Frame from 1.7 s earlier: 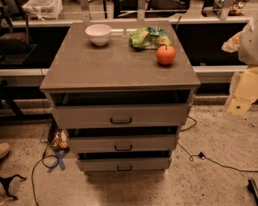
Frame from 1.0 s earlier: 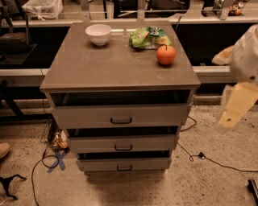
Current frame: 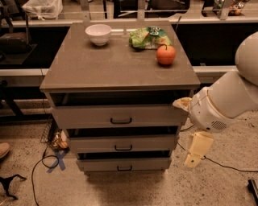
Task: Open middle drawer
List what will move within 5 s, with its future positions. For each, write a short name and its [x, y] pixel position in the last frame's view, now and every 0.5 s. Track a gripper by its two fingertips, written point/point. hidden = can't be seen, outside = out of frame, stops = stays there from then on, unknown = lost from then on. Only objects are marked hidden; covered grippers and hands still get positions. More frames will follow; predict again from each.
robot gripper: [173, 104]/[189, 167] [159, 118]/[172, 178] [150, 128]/[159, 184] [145, 133]/[151, 186] [146, 133]/[150, 182] [147, 133]/[149, 178] [147, 133]/[148, 178] [147, 130]/[148, 172] [148, 130]/[148, 167] [149, 131]/[148, 163] [149, 137]/[149, 154]

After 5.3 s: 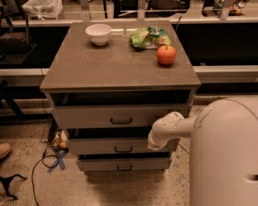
grey drawer with black handle: [123, 139] [123, 142] [123, 144] [123, 144] [123, 144] [123, 144] [123, 144] [123, 144] [123, 146] [123, 148] [123, 149]
robot gripper: [150, 141]/[149, 148] [150, 146]/[150, 151] [151, 148]/[151, 152] [151, 147]/[150, 154] [152, 143]/[150, 160] [151, 137]/[150, 168] [152, 136]/[151, 173] [153, 142]/[151, 169] [155, 148]/[154, 166] [157, 155]/[156, 164] [158, 158]/[158, 164]

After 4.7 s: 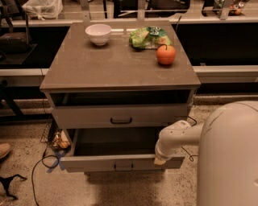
robot gripper: [157, 157]/[156, 163] [159, 159]/[158, 165] [159, 159]/[159, 166] [159, 159]/[159, 166] [162, 149]/[160, 180] [159, 148]/[158, 177] [156, 151]/[155, 167] [152, 152]/[152, 156] [149, 145]/[149, 148] [149, 144]/[149, 147] [150, 148]/[150, 151]

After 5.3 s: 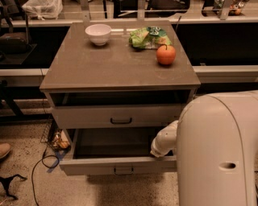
grey drawer with black handle: [123, 151] [123, 153] [123, 154] [123, 162] [123, 164] [123, 164] [123, 165] [123, 166] [123, 167] [123, 169] [123, 171]
robot gripper: [152, 152]/[152, 154] [153, 156]/[154, 158] [154, 156]/[154, 159] [155, 169]/[156, 171] [154, 173]/[155, 176] [151, 173]/[152, 176] [150, 175]/[151, 177] [152, 177]/[152, 180] [153, 179]/[154, 182] [158, 182]/[159, 185] [161, 184]/[162, 187]

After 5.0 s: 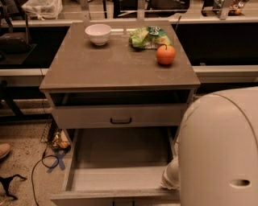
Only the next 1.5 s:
robot gripper: [161, 184]/[162, 187] [164, 187]/[165, 190] [161, 182]/[162, 185] [158, 178]/[158, 181]

